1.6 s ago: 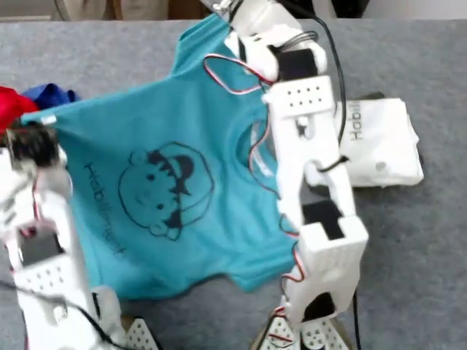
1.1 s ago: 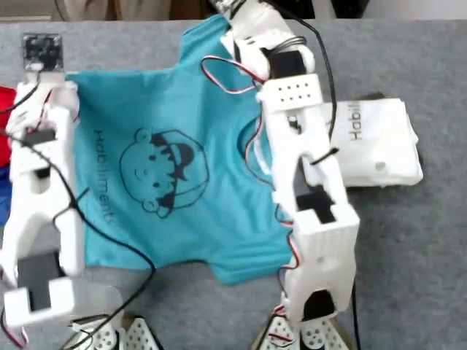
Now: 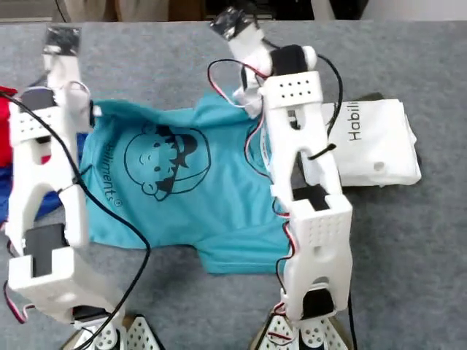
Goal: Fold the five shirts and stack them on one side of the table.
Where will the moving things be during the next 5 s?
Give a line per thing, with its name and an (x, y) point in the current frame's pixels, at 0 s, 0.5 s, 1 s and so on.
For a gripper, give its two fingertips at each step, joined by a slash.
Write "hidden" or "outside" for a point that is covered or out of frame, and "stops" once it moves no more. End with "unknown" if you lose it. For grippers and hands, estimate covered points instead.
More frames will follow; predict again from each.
teal T-shirt: (196, 181) (195, 187) (195, 194) (197, 201) (190, 203) (190, 203) (190, 203) (190, 204) (190, 204) (189, 203) (187, 201)
red shirt: (22, 128) (22, 128) (22, 128) (22, 128) (22, 128) (22, 128) (22, 128) (22, 128) (22, 128) (18, 131) (13, 134)
left gripper: (86, 113)/(92, 113) (87, 153)/(93, 153) (88, 191)/(94, 191) (89, 221)/(95, 221) (67, 230)/(73, 230) (79, 230)/(87, 230) (58, 230)/(77, 230) (69, 188)/(89, 184) (79, 176)/(92, 172) (61, 171)/(71, 166) (36, 164)/(44, 160)
right gripper: (252, 111)/(256, 106) (258, 156)/(262, 152) (265, 202)/(270, 198) (277, 249)/(282, 245) (281, 256)/(285, 252) (282, 258)/(287, 252) (285, 267)/(292, 249) (265, 210)/(275, 194) (263, 165)/(276, 153) (264, 154)/(275, 146) (265, 151)/(273, 146)

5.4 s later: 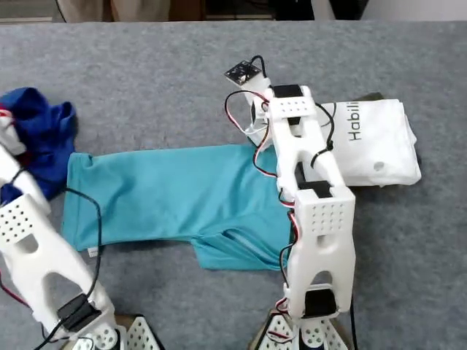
teal T-shirt: (186, 200) (186, 200) (185, 200) (183, 199) (180, 197) (177, 196) stops
royal blue shirt: (36, 142) (22, 159) (18, 168) stops
left gripper: (16, 159)/(23, 155) outside (26, 134)/(44, 122) (39, 142)/(54, 133) (61, 156)/(70, 152) (68, 161)/(75, 158) (66, 158)/(74, 155) (42, 151)/(58, 141) outside outside outside
right gripper: (266, 149)/(271, 146) (266, 149)/(271, 146) (266, 149)/(271, 146) (266, 149)/(271, 146) (266, 149)/(271, 146) (266, 149)/(271, 146) (266, 149)/(271, 146) (273, 134)/(285, 125) (270, 165)/(279, 152) (251, 233)/(257, 223) (235, 230)/(240, 221)

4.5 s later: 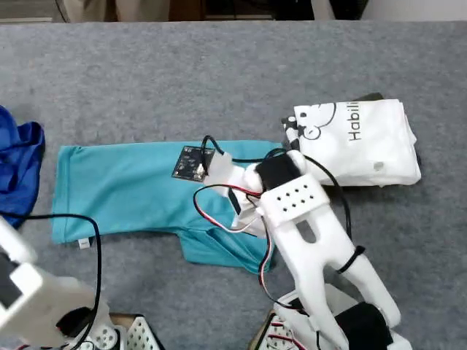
right gripper: (251, 233)/(257, 223) (235, 230)/(240, 221) (218, 227)/(223, 218) (214, 232)/(219, 223) (213, 237)/(218, 229) (209, 245)/(213, 239) (195, 258)/(198, 251) (197, 249)/(200, 242) (203, 267)/(205, 259) (208, 285)/(210, 277) (211, 285)/(213, 277)

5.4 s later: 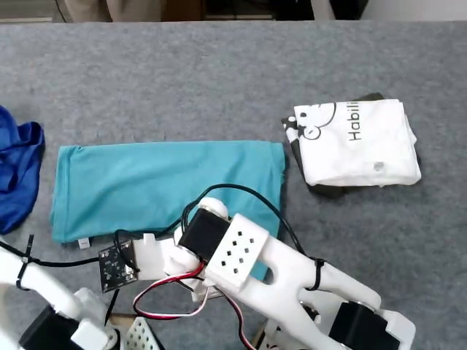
right gripper: (215, 281)/(217, 274) (216, 277)/(219, 270) (217, 275)/(217, 257) (217, 275)/(205, 205) (217, 277)/(199, 185) (217, 278)/(205, 212) (217, 270)/(211, 227) (217, 270)/(211, 227) (219, 278)/(214, 235) (222, 278)/(217, 238) (223, 271)/(219, 239)

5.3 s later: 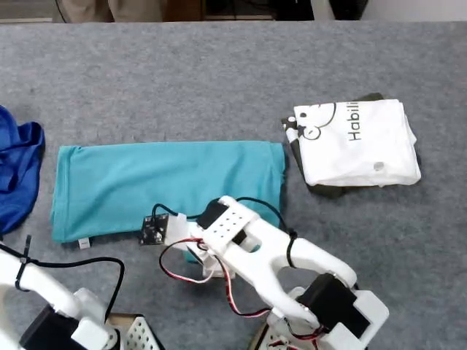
teal T-shirt: (177, 196) (173, 199) (170, 195) (167, 191) (165, 189) stops
right gripper: (221, 268)/(218, 244) (217, 257)/(218, 250) (214, 238)/(216, 232) (210, 220)/(213, 215) (208, 195)/(212, 190) (209, 178)/(214, 172) (208, 184)/(213, 174) (204, 201)/(209, 187) (204, 163)/(209, 156) (196, 180)/(200, 173) (186, 180)/(190, 173)

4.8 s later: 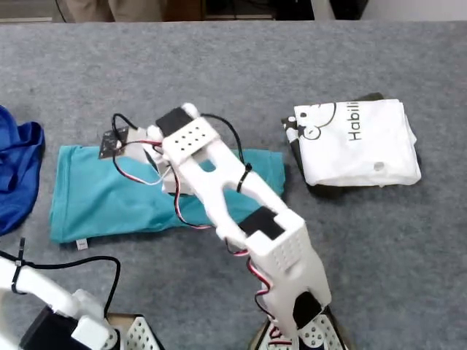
teal T-shirt: (165, 189) (165, 187) (165, 187) (165, 187) (165, 187) (165, 187) (168, 187) (170, 187) (182, 187) (203, 186) (215, 186)
left gripper: outside outside (18, 202)/(31, 194) (35, 199)/(52, 191) (49, 196)/(70, 187) (57, 193)/(81, 184) (63, 187)/(80, 180) (69, 180)/(78, 177) (111, 174)/(117, 173) (189, 172)/(194, 174) (231, 176)/(236, 178)
right gripper: (185, 193)/(189, 187) (188, 159)/(193, 152) (202, 137)/(207, 131) (212, 144)/(217, 137) (222, 147)/(227, 141) (234, 145)/(238, 138) (249, 145)/(253, 138) (264, 146)/(269, 139) (304, 173)/(310, 165) (354, 207)/(361, 199) (387, 206)/(394, 198)

